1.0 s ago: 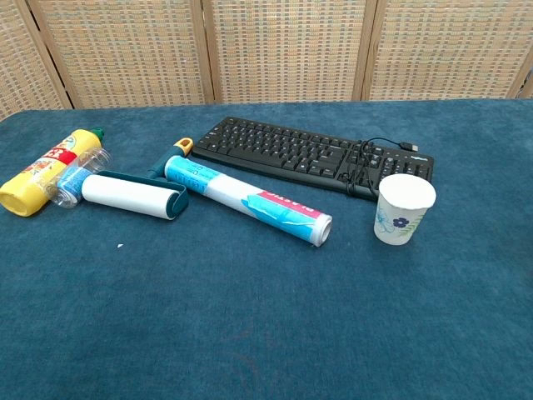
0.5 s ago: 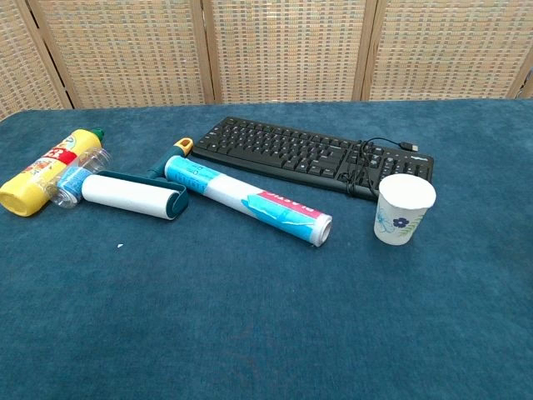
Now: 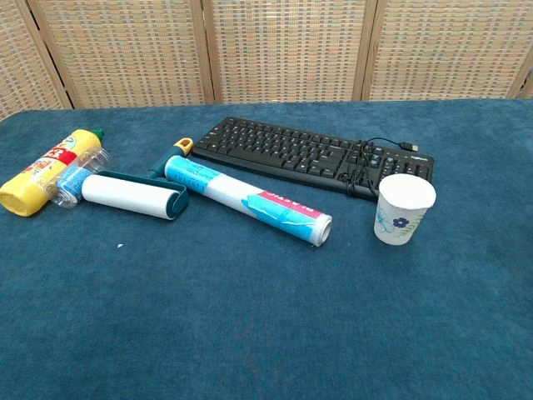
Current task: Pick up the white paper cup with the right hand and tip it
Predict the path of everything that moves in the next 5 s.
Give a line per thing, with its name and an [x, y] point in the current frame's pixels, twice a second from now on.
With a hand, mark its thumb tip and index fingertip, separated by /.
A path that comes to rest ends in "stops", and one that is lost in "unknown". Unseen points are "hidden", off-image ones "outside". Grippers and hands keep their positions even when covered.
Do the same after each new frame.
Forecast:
white floral paper cup: [402, 209] [402, 209] [402, 209] [402, 209] [402, 209] [397, 205] [386, 202] [396, 209] [419, 211] [437, 217] [439, 226]
right robot hand: outside [520, 199]/[475, 113] [446, 211]/[404, 138] [413, 223]/[378, 161] [413, 223]/[385, 172] [408, 219]/[390, 172] [396, 214]/[387, 169] [407, 223]/[403, 179] [429, 226]/[420, 180] [437, 224]/[419, 170] [420, 240]/[402, 186]

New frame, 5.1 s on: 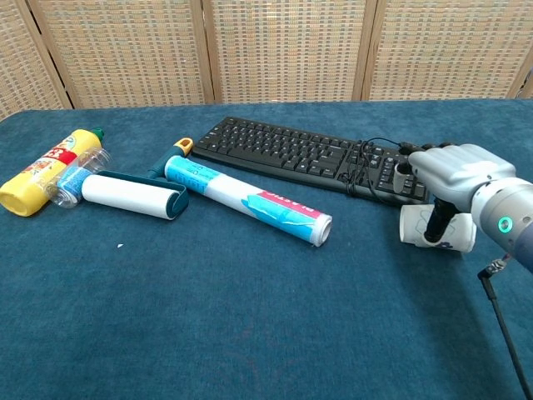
white floral paper cup: [438, 227] [438, 226] [438, 227] [436, 225] [435, 220] [408, 193] [405, 187] [410, 212] [423, 218] [436, 223] [439, 224]
right robot hand: [416, 244]/[397, 191] [426, 246]/[412, 196] [421, 247]/[409, 202] [416, 243]/[406, 201] [417, 238]/[408, 199] [386, 201]/[392, 162] [387, 188]/[399, 152] [393, 214]/[404, 178] [418, 219]/[425, 170] [474, 222]/[464, 144] [522, 223]/[501, 131]

